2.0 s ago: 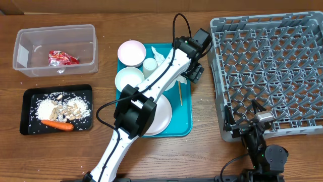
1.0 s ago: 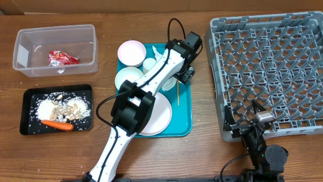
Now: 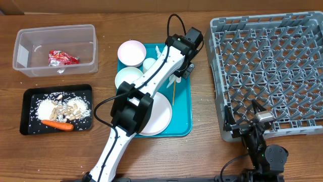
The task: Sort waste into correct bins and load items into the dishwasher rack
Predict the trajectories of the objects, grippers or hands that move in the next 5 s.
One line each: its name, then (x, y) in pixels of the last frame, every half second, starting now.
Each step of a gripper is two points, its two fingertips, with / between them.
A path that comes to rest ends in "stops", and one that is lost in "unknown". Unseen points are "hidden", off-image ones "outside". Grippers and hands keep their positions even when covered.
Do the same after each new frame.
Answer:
crumpled white napkin: (174, 76) (136, 43) (99, 38) (64, 54) (57, 57) stops
robot's left gripper: (178, 72)/(179, 72) (156, 23)/(157, 23) (59, 25)/(69, 18) (72, 31)/(90, 16) (171, 43)/(194, 47) (168, 63)/(189, 62) (167, 64)/(185, 63) (164, 67)/(181, 69) (165, 68)/(179, 70) (168, 68)/(178, 70) (170, 68)/(176, 70)

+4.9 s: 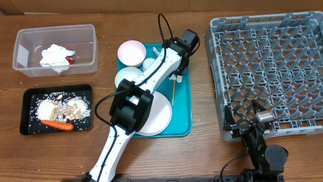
long twisted white napkin: (166, 63) (168, 62) hidden (77, 41) (81, 50) stops
robot's left gripper: (169, 68)/(176, 70) (174, 65)/(174, 65) (174, 41)/(174, 41) (84, 29)/(87, 27) (56, 55)/(73, 38) (49, 40)/(72, 22) (64, 46)/(88, 32) (39, 53)/(62, 35) (34, 52)/(58, 35) stops
robot's right gripper: (226, 106)/(252, 100) (226, 106)/(252, 100) (226, 106)/(252, 100) (226, 106)/(252, 100) (226, 106)/(252, 100) (226, 106)/(252, 100) (226, 106)/(252, 100) (215, 121)/(232, 102) (219, 120)/(235, 100) (193, 66)/(213, 52) (147, 62)/(169, 51)

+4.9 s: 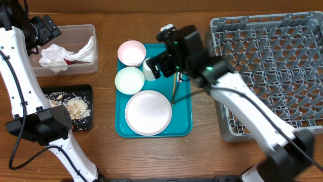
white cup: (151, 69) (151, 69) (151, 69) (151, 69) (155, 59) hidden hidden (297, 68) stops
robot's right gripper: (148, 63)/(170, 50) (140, 67)/(159, 57) (140, 71)/(160, 61) (143, 70)/(159, 64) (151, 58)/(164, 54) (233, 17)/(249, 20) (307, 41)/outside (292, 47)/(315, 61) (207, 30)/(224, 30) (161, 90)/(180, 84) (163, 111)/(178, 109)

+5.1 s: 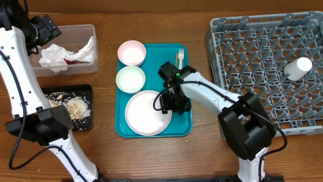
pale pink plate: (148, 113) (151, 113) (178, 79) (268, 27) (289, 25) (289, 31) (284, 45) stops
robot's right gripper: (165, 114)/(178, 112) (174, 115)/(175, 115) (203, 81)/(203, 81) (311, 21)/(312, 21) (315, 33)/(315, 33) (311, 34)/(313, 35) (268, 25)/(296, 26) (154, 52)/(177, 43) (131, 76)/(153, 74) (129, 81)/(149, 75) (122, 99)/(134, 91)

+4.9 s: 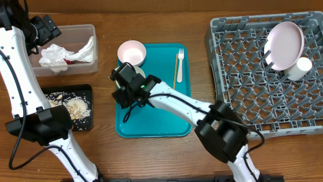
pale green bowl: (131, 79) (132, 83) (133, 85) (133, 86) (141, 85) (174, 74) (208, 64) (252, 59) (271, 65) (267, 70) (265, 73)
robot's right gripper: (118, 100)/(130, 91) (127, 101)/(137, 93) (128, 103)/(132, 100) (126, 103)/(132, 98) (128, 105)/(133, 101) (131, 105)/(133, 103) (152, 81)/(152, 81) (253, 46)/(253, 46) (276, 58)/(276, 58) (267, 63)/(267, 63) (265, 68)/(265, 68)

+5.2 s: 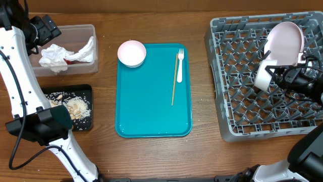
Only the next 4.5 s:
pale green bowl: (265, 75) (261, 77) (261, 78) (266, 85) (270, 93) (271, 95) (272, 97) stops
robot's right gripper: (265, 68)/(265, 68) (262, 71)/(262, 71) (262, 71)/(262, 71) (274, 72)/(275, 74) (297, 89)/(299, 91) (274, 84)/(275, 84) (280, 96)/(280, 96) (289, 99)/(289, 99) (285, 91)/(285, 92) (284, 87)/(284, 87)

